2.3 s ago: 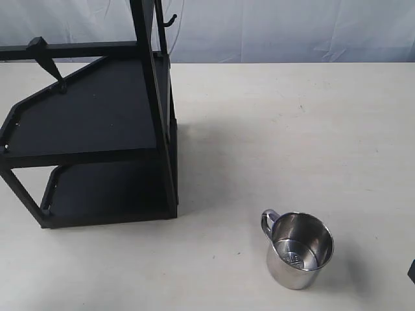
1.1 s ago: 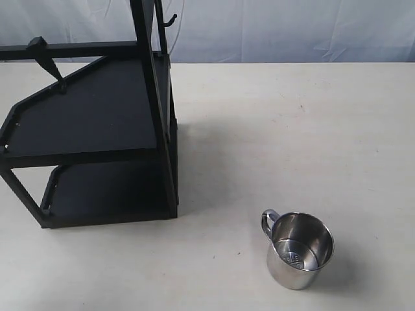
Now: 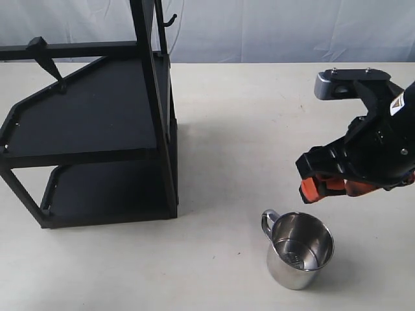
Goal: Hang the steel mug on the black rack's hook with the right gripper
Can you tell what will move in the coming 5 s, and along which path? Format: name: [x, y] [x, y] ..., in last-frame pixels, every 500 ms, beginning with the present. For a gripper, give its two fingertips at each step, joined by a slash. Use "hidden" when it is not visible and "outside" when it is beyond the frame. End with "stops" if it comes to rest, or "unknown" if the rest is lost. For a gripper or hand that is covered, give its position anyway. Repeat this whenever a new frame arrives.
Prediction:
steel mug: [298, 249] [298, 249] [298, 249] [281, 216] [269, 124] [253, 59] [228, 43] [216, 42] [204, 45] [193, 51] [193, 55]
robot's right gripper: [303, 195]/[349, 188] [300, 224]/[343, 217] [313, 249]/[341, 245] [305, 217]/[307, 217] [287, 101]/[288, 101] [283, 46]/[285, 46] [253, 44]/[255, 43] [242, 43]/[244, 43] [229, 42]/[231, 41] [220, 47]/[222, 47] [218, 54]/[220, 54]

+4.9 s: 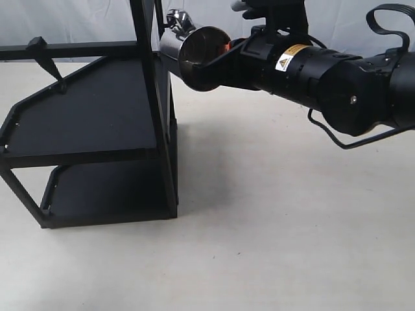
steel mug: [195, 54] [186, 57] [185, 64] [185, 62] [182, 65] stops
robot's right gripper: [220, 53]/[222, 53] [211, 57]/[213, 56] [209, 67]/[211, 67] [196, 86]/[219, 79] [195, 81]/[227, 72] [252, 94]/[252, 94] [262, 95]/[262, 95] outside [411, 214]/[411, 214] [414, 213]/[414, 213] outside

